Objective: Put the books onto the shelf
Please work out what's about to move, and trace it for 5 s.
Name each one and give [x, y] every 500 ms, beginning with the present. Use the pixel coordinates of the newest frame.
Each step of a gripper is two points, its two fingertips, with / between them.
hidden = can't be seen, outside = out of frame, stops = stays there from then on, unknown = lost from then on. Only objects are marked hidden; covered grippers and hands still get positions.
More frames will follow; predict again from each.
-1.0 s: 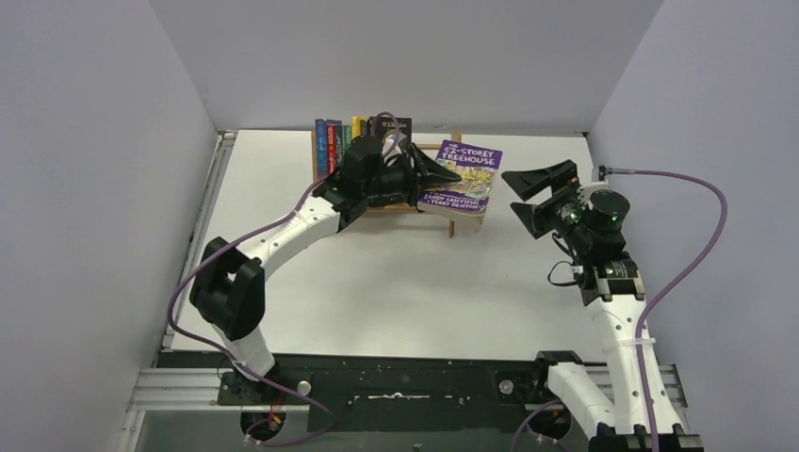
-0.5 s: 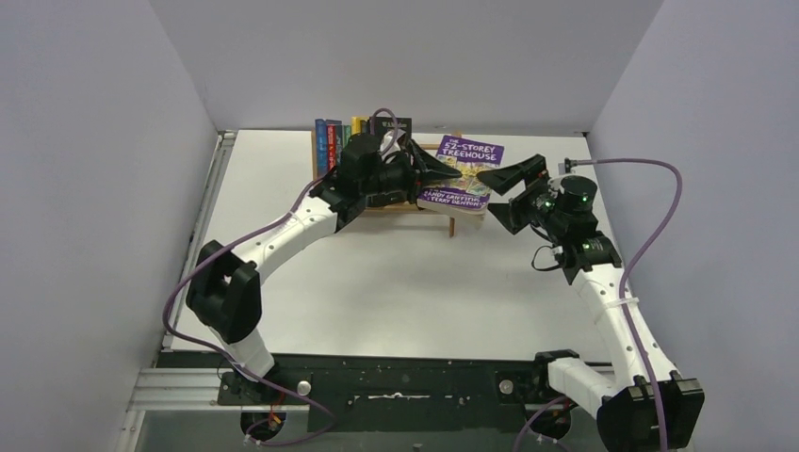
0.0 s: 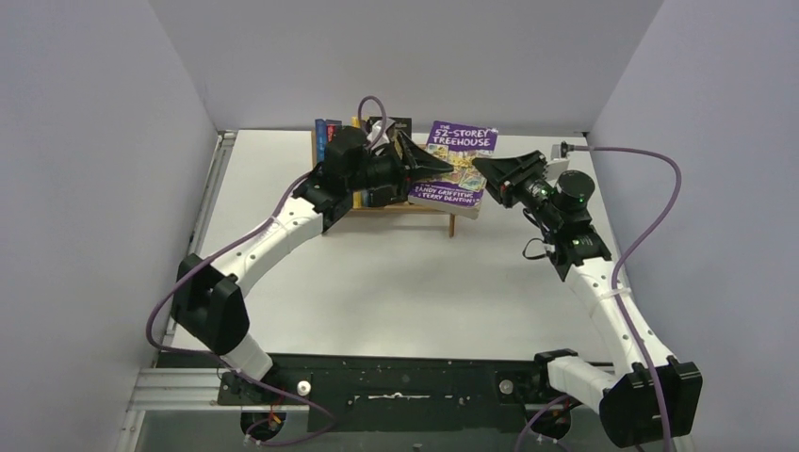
purple Treehouse paperback book: [453, 169] [456, 162] [436, 162] [406, 155] [387, 157] [402, 149] [409, 156] [409, 162] stops
robot's left gripper: [447, 183]/[451, 167] [417, 175]/[422, 157] [428, 168]/[431, 161] [385, 158]/[388, 155] [377, 159]/[383, 159] [398, 148]/[404, 149] [402, 157]/[408, 158] [396, 161]/[408, 162] [382, 155]/[398, 157] [284, 157]/[322, 150] [209, 230]/[258, 217]
robot's right gripper: [476, 161]/[476, 167] [476, 153]/[476, 158] [461, 151]/[460, 154] [479, 141]/[493, 154] [516, 168]/[539, 183] [522, 179]/[547, 194] [522, 179]/[547, 194] [520, 182]/[546, 198] [520, 183]/[546, 199] [526, 194]/[564, 215] [574, 196]/[619, 224]

